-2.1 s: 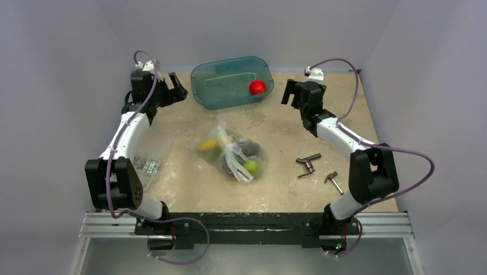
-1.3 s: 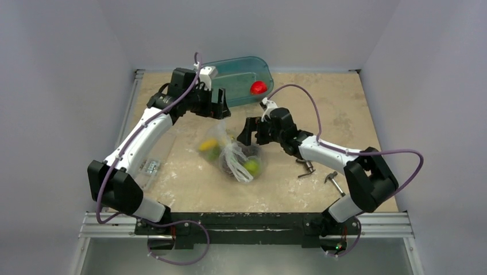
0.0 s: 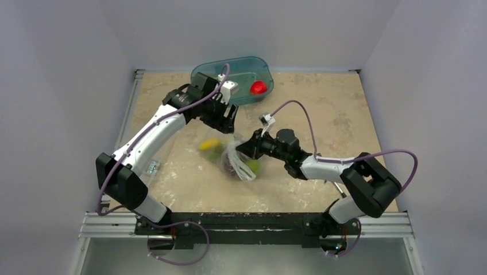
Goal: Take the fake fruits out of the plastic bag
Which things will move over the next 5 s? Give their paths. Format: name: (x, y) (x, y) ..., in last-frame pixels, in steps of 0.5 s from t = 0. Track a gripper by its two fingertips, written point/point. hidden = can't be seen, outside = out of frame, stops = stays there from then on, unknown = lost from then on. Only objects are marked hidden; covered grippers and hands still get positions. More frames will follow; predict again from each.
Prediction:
clear plastic bag: (232, 152) (234, 154) (236, 154) (239, 153) (239, 153) (239, 153) (241, 153) (241, 154) (241, 156) (242, 154) (244, 151)
yellow banana: (214, 144) (217, 145) (218, 145) (220, 146) (220, 146) (222, 145) (225, 143) stops
green grape bunch: (213, 153) (217, 154) (218, 154) (220, 154) (220, 154) (221, 153) (223, 151) (224, 150) stops
robot's left gripper: (219, 123)/(233, 131) (230, 133)/(238, 137) (232, 136)/(232, 136) (228, 132)/(228, 132) (228, 132)/(229, 132) (228, 132)/(228, 132) (224, 128)/(225, 128) (223, 120)/(238, 131) (227, 124)/(239, 135) (227, 130)/(228, 131) (219, 120)/(220, 121)
robot's right gripper: (237, 147)/(237, 147) (241, 144)/(242, 143) (249, 145)/(250, 145) (262, 144)/(262, 144) (251, 139)/(260, 135) (245, 146)/(252, 143) (268, 150)/(269, 151) (262, 149)/(263, 149) (258, 150)/(259, 150) (260, 151)/(261, 151) (266, 146)/(268, 146)

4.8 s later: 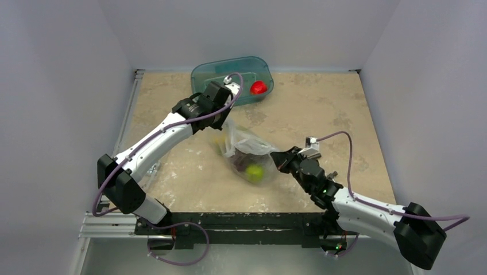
clear plastic bag: (245, 152) (241, 150) (235, 152) (240, 151) (239, 151) (238, 151) (239, 149) (240, 148) (239, 149) (239, 149) (236, 133)
green pear: (255, 172) (256, 169) (250, 170) (250, 170) (249, 170) (248, 171) (247, 170) (247, 170) (248, 171) (248, 171) (257, 149)
dark red grape bunch: (243, 160) (241, 157) (237, 159) (239, 160) (239, 160) (237, 159) (237, 158) (237, 158) (238, 158) (240, 158) (243, 144)
robot's left gripper: (218, 120)/(219, 121) (222, 122)/(222, 122) (222, 123)/(223, 124) (219, 121)/(220, 122) (218, 119)/(218, 120) (219, 121)/(220, 121) (218, 120)/(221, 122) (223, 123)/(232, 137) (242, 139)/(245, 157) (237, 134)/(238, 135) (193, 90)/(194, 91)
robot's right gripper: (271, 153)/(272, 153) (250, 145)/(264, 139) (231, 152)/(247, 139) (258, 147)/(259, 147) (248, 151)/(265, 140) (218, 164)/(233, 142) (247, 150)/(248, 150) (248, 149)/(249, 149) (247, 148)/(248, 147) (248, 147)/(249, 147) (266, 107)/(267, 107)

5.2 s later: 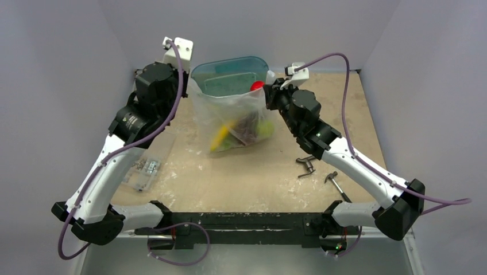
clear plastic bag: (231, 118) (229, 135) (231, 147) (231, 148) (233, 146) (234, 147) (232, 147) (231, 148) (231, 151) (231, 155) (231, 151)
green pear: (264, 129) (257, 144) (256, 148) (255, 153) (255, 153) (254, 153) hidden hidden hidden hidden hidden
green grape bunch: (226, 144) (221, 133) (226, 122) stops
dark brown round fruit: (252, 120) (250, 130) (256, 132) (257, 136) (257, 136) (257, 137) hidden hidden hidden hidden hidden
robot's left gripper: (178, 71)/(179, 71) (181, 143)/(181, 143) (172, 159)/(184, 158) (179, 178)/(190, 173) (215, 174)/(223, 168) (229, 161)/(231, 160) (221, 164)/(221, 164) (222, 166)/(222, 166) (221, 166)/(221, 165) (221, 167)/(221, 167) (218, 172)/(219, 172)
robot's right gripper: (264, 85)/(266, 85) (268, 133)/(270, 133) (254, 172)/(255, 171) (248, 177)/(249, 177) (247, 173)/(248, 173) (246, 178)/(247, 177) (255, 176)/(257, 174) (235, 149)/(247, 137) (249, 189)/(251, 187) (234, 160)/(249, 149) (253, 146)/(254, 146)

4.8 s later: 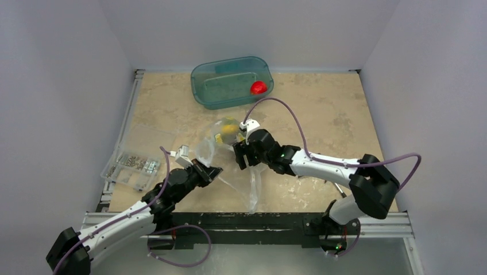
clear plastic bag: (231, 155) (232, 143) (235, 145) (239, 152) (240, 150) (240, 150) (238, 151) (237, 153) (236, 148) (227, 137) (230, 138)
green pear: hidden (253, 156) (257, 170) (260, 174) (260, 174) (260, 174) (260, 174) (260, 174) (263, 165) (254, 151) (251, 151)
yellow banana: (228, 129) (224, 128) (224, 145) (237, 151) (237, 150) (234, 150) (231, 151) (231, 150) (228, 151) (221, 143) (218, 143)
dark red grape bunch: hidden (231, 148) (242, 158) (247, 161) (247, 161) (247, 161) (246, 161) (246, 161) (243, 158) (237, 148) (235, 143)
green grape bunch: (227, 123) hidden hidden hidden hidden hidden (239, 137) (237, 139) (232, 139) (224, 129) (221, 131)
dark brown round fruit: hidden (257, 135) (262, 149) (263, 155) (263, 155) hidden hidden hidden (257, 147) (251, 138) (250, 136)
robot's left gripper: (221, 169)/(221, 168) (203, 169)/(203, 169) (205, 175)/(206, 175) (175, 156)/(195, 164) (218, 136)/(235, 149) (228, 145)/(232, 149) (227, 146)/(228, 147) (226, 143)/(226, 143) (183, 122)/(184, 122) (165, 115)/(165, 115) (177, 118)/(178, 118)
robot's right gripper: (237, 159)/(252, 151) (271, 123)/(272, 123) (258, 107)/(259, 107) (259, 126)/(277, 120) (259, 144)/(279, 143) (255, 141)/(273, 143) (245, 144)/(264, 150) (237, 145)/(255, 149) (276, 155)/(277, 155) (273, 116)/(274, 116) (280, 145)/(291, 143)

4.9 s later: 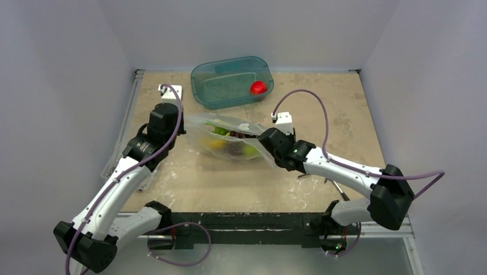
clear plastic bag: (230, 138) (234, 136) (231, 137) (228, 142) (228, 144) (229, 141) (229, 142) (226, 146) (225, 149) stops
green pear: (251, 150) (250, 154) hidden (254, 150) hidden hidden hidden (227, 137) (225, 129) (240, 88) (240, 84)
yellow banana: (218, 143) (215, 141) (215, 143) (219, 141) (219, 141) (219, 141) (218, 141) (210, 144) stops
dark red grape bunch: (235, 144) (234, 138) (234, 140) (233, 142) (231, 144) (229, 146) (228, 146) stops
green grape bunch: (221, 131) (221, 129) (220, 130) (220, 130) (222, 129) (223, 128) (221, 128) (215, 132) (211, 136) stops
robot's left gripper: (176, 117)/(177, 117) (171, 117)/(189, 121) (185, 124)/(191, 126) (190, 127)/(191, 127) (195, 128)/(195, 128) (196, 127)/(196, 127) (198, 130)/(198, 131) (194, 143)/(194, 143) (183, 142)/(184, 142) stops
robot's right gripper: (282, 144)/(290, 143) (258, 128)/(278, 124) (222, 152)/(231, 147) (223, 179)/(231, 174) (227, 151)/(241, 145) (241, 151)/(259, 143) (242, 150)/(252, 146) (225, 143)/(237, 138) (224, 139)/(235, 133) (241, 91)/(254, 91) (235, 83)/(247, 82)

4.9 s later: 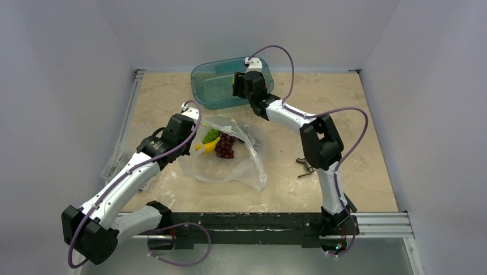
green pear: (240, 84) (243, 84) (247, 75) stops
yellow banana: (208, 145) (208, 145) (208, 145) (208, 145) (208, 145) (208, 144) (209, 141) (208, 138) (209, 137) (216, 146) (232, 127)
dark red grape bunch: (224, 146) (224, 146) (224, 146) (224, 146) hidden hidden hidden hidden hidden (218, 136) (220, 137)
robot's right gripper: (236, 86)/(248, 85) (236, 86)/(255, 84) (230, 125)/(249, 118) (209, 155)/(224, 153) (202, 153)/(214, 159) (207, 150)/(214, 155) (206, 145)/(213, 150) (207, 138)/(214, 143) (208, 141)/(211, 142) (221, 145)/(226, 145) (235, 135)/(240, 133)

